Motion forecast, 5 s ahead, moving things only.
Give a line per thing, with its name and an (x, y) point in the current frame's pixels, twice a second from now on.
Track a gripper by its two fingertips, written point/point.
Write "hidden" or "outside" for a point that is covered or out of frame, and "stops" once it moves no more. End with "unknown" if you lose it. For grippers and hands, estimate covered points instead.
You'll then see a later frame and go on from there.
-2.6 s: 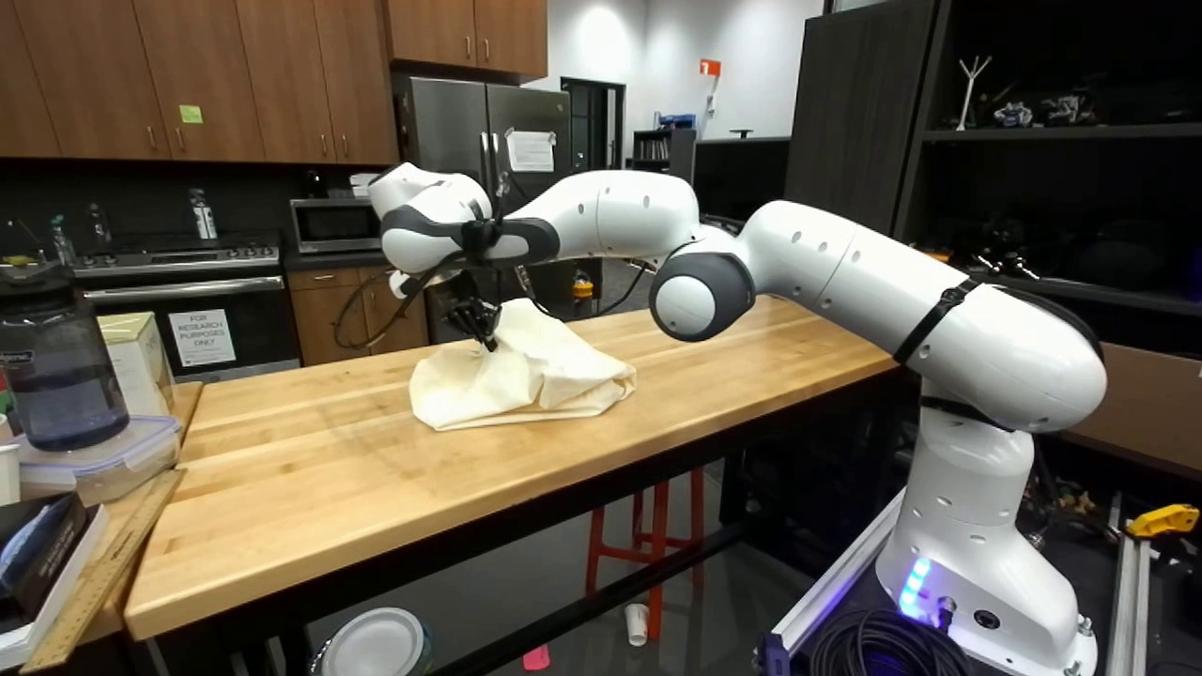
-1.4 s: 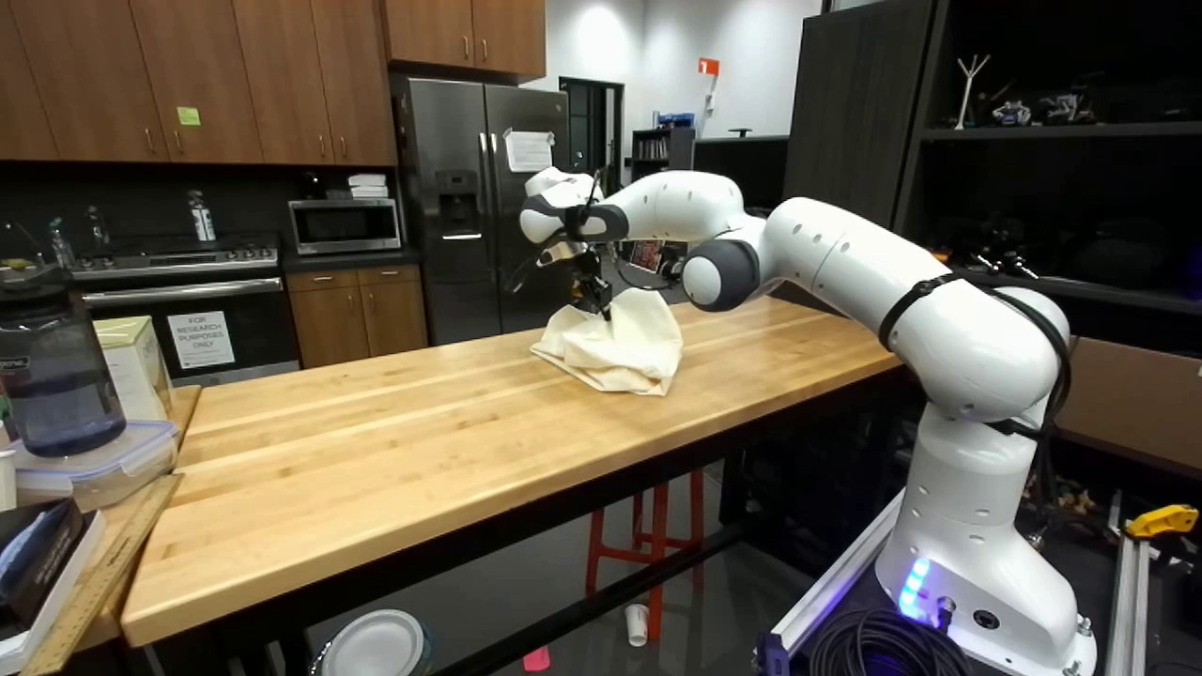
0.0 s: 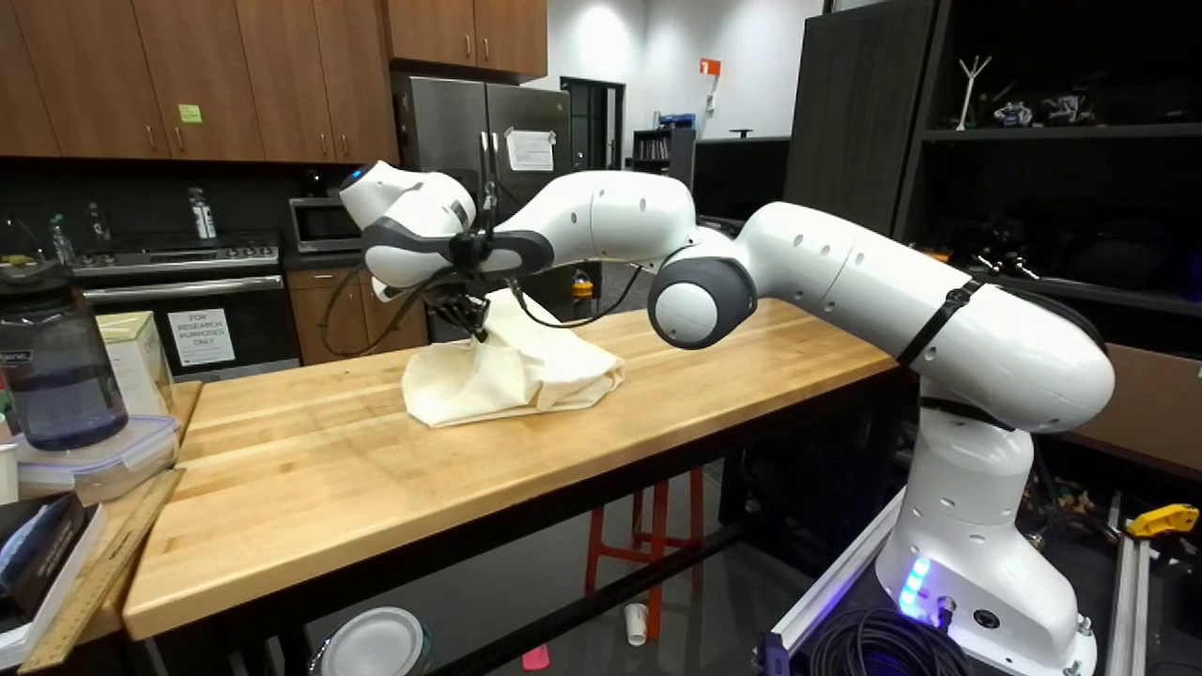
cream cloth: (509, 362) (502, 358) (534, 356) (575, 356) (579, 361) (573, 357) (568, 352) (571, 350) (607, 351) (635, 348) (631, 353)
gripper: (484, 338)/(485, 338) (465, 328)/(467, 328) (518, 330)/(520, 330) (559, 338)/(561, 338) (559, 340)/(560, 340) (536, 331)/(537, 330) (506, 306)/(507, 306) (556, 331)/(558, 331) (593, 342)/(594, 342) (629, 328)/(630, 328) (618, 338)/(618, 338)

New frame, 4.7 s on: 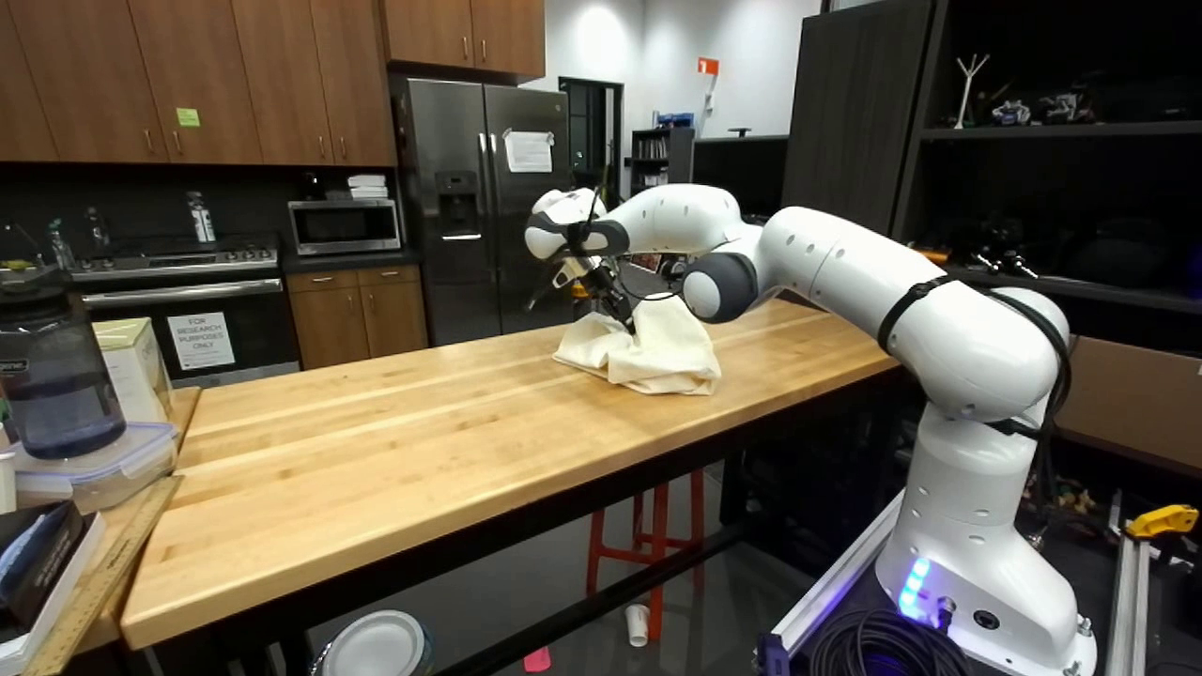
cream cloth: (644, 347) (610, 356) (552, 364) (528, 363) (551, 355) (585, 339) (609, 338) (580, 350) (532, 358) (517, 349) (558, 337)
gripper: (635, 331)/(636, 331) (594, 342)/(595, 342) (527, 354)/(528, 354) (490, 337)/(491, 337) (519, 334)/(520, 334) (571, 308)/(572, 308) (604, 307)/(605, 307) (564, 332)/(565, 333) (509, 333)/(510, 333) (484, 315)/(486, 315) (545, 297)/(547, 297)

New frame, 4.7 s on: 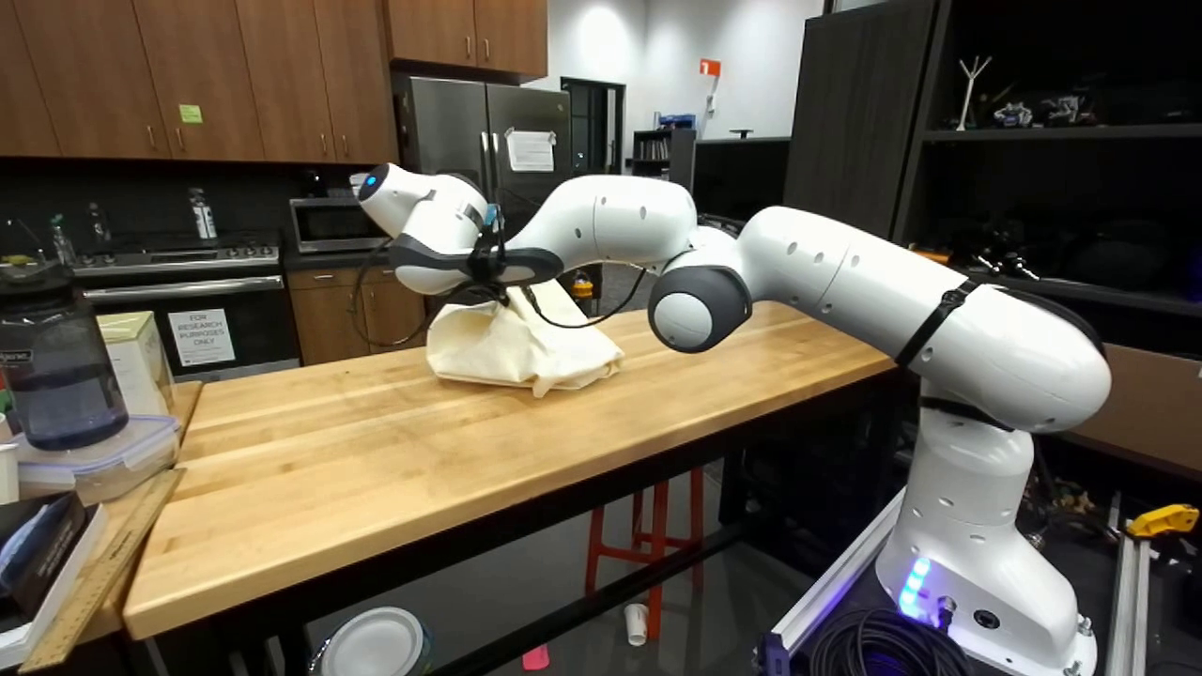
cream cloth: (520, 340) (591, 334) (583, 340) (556, 349) (530, 359) (530, 358) (551, 355) (599, 348) (626, 343) (615, 347) (559, 356)
gripper: (506, 301)/(508, 301) (578, 301)/(580, 301) (598, 316)/(598, 316) (544, 331)/(545, 331) (506, 329)/(508, 329) (484, 319)/(486, 319) (536, 335)/(538, 335) (587, 327)/(588, 327) (628, 318)/(629, 318) (600, 328)/(601, 328) (536, 337)/(538, 337)

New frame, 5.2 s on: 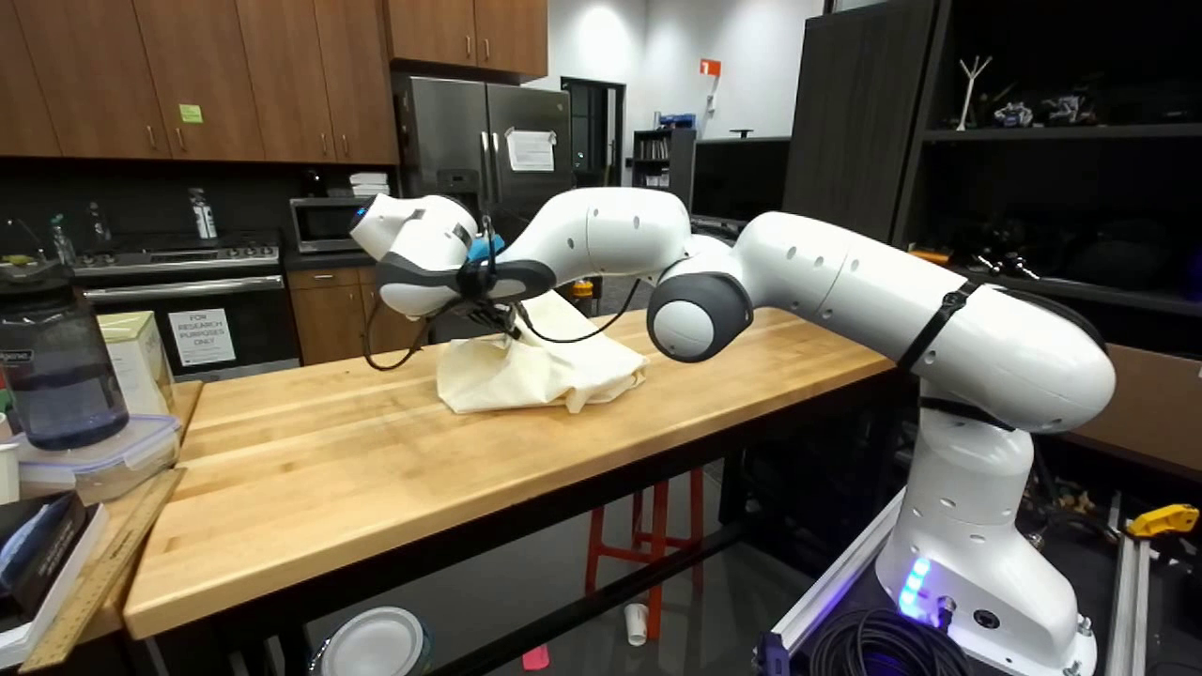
cream cloth: (537, 361) (514, 361) (547, 349) (594, 342) (610, 342) (605, 347) (562, 363) (525, 367) (518, 359) (556, 349) (570, 354)
gripper: (518, 334)/(519, 334) (492, 327)/(493, 327) (527, 319)/(529, 319) (579, 315)/(580, 316) (616, 309)/(617, 309) (587, 325)/(588, 325) (540, 348)/(541, 348) (499, 335)/(500, 335) (500, 321)/(501, 320) (539, 315)/(541, 315) (556, 328)/(557, 327)

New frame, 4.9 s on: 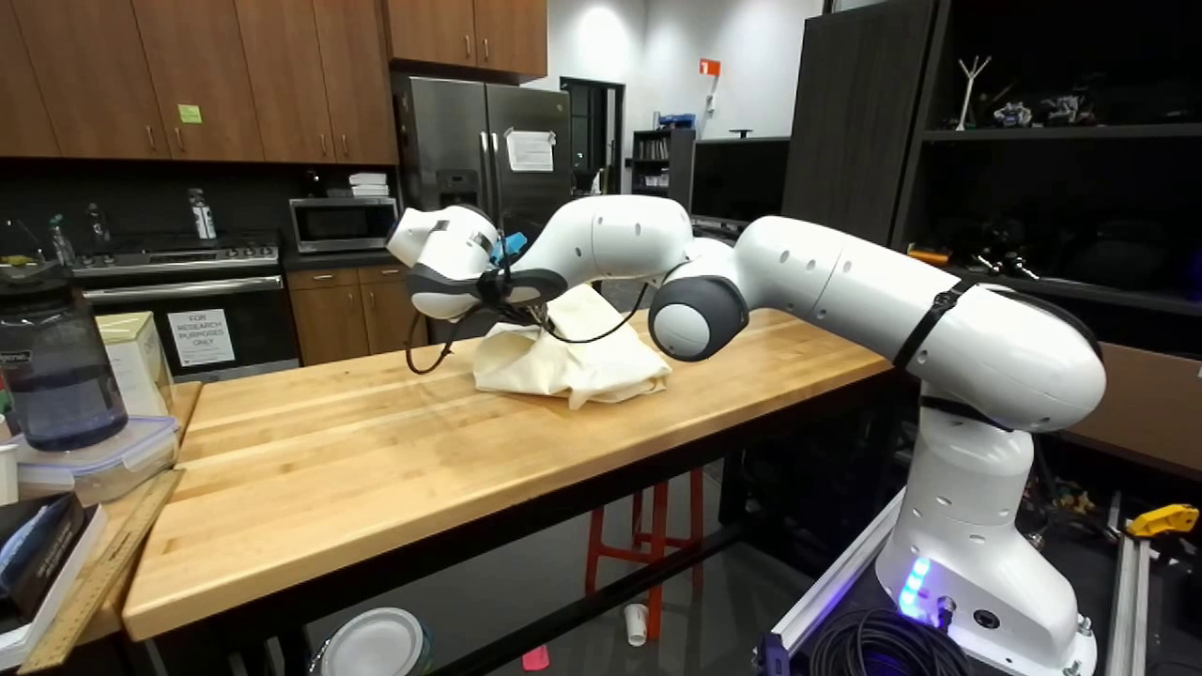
cream cloth: (571, 353) (569, 357) (558, 354) (560, 348) (616, 332) (653, 337) (622, 349) (591, 351) (561, 352) (548, 350) (603, 338)
gripper: (553, 326)/(554, 326) (549, 327)/(550, 326) (516, 321)/(518, 321) (540, 313)/(541, 313) (602, 301)/(603, 301) (644, 302)/(645, 302) (600, 322)/(601, 322) (531, 336)/(533, 336) (486, 330)/(487, 329) (533, 314)/(535, 314) (596, 300)/(597, 300)

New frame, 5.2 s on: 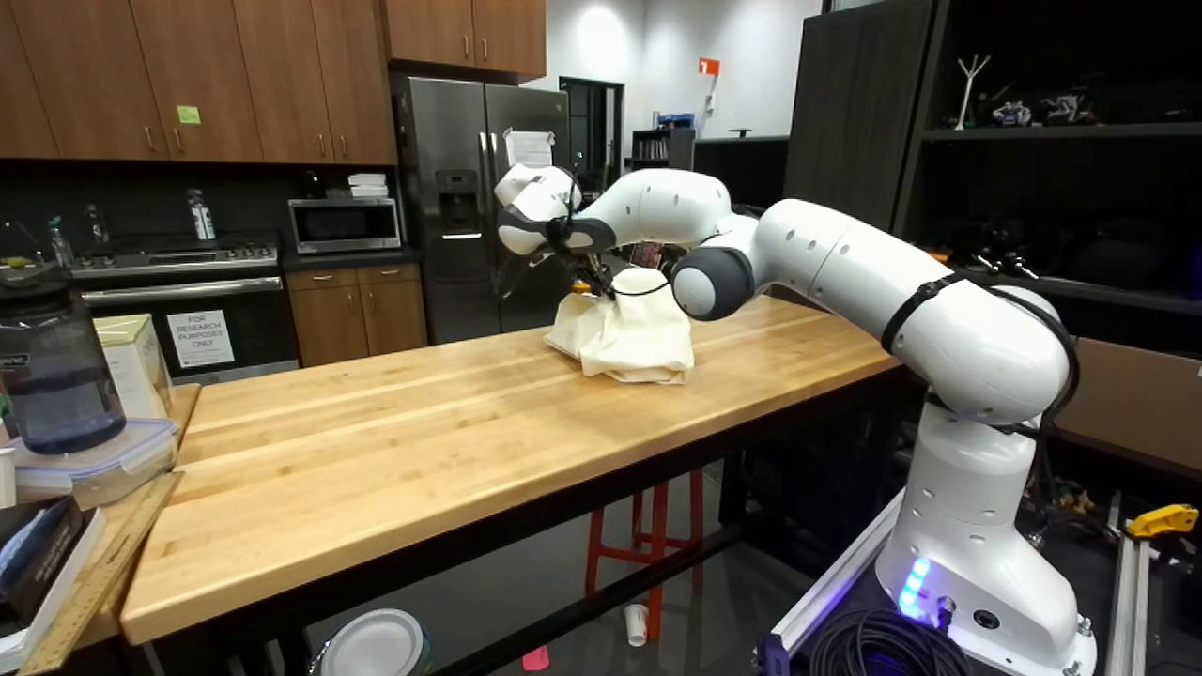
cream cloth: (625, 332) (600, 344) (575, 355) (517, 367) (531, 352) (595, 331) (616, 329) (572, 352) (502, 348) (456, 326) (468, 325)
gripper: (617, 296)/(618, 296) (616, 316)/(617, 316) (552, 335)/(553, 335) (493, 334)/(495, 333) (516, 314)/(517, 314) (588, 287)/(589, 287) (605, 296)/(606, 296) (553, 327)/(554, 327) (479, 306)/(480, 306) (451, 260)/(453, 260) (474, 286)/(475, 285)

